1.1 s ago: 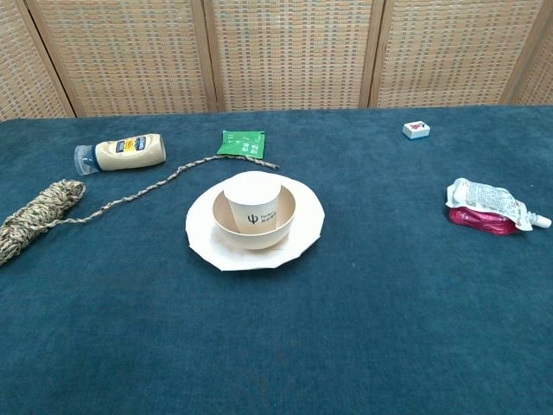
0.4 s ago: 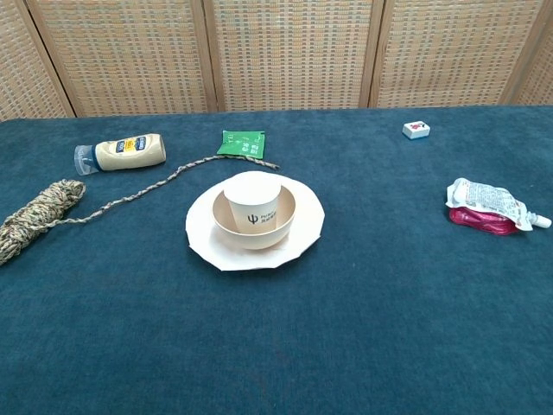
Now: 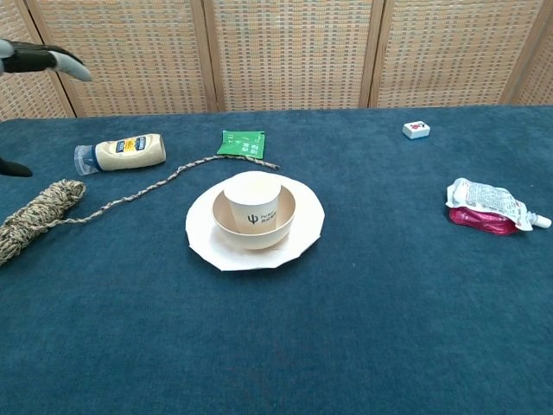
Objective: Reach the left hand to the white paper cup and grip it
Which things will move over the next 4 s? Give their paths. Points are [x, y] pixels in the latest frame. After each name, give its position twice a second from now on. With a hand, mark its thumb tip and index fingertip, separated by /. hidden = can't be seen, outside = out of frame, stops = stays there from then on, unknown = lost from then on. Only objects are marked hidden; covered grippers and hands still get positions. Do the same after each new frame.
white paper cup: [253, 207] [253, 207] [253, 207] [253, 207] [254, 185] [147, 163] [111, 198] [111, 208] [111, 208]
left robot hand: [30, 173]/[89, 78] [162, 194]/[214, 134] [202, 206]/[246, 153] [234, 216]/[271, 171] [240, 188]/[266, 151] [129, 166]/[156, 129] [90, 208]/[125, 164] [65, 215]/[109, 140] [35, 192]/[76, 93]

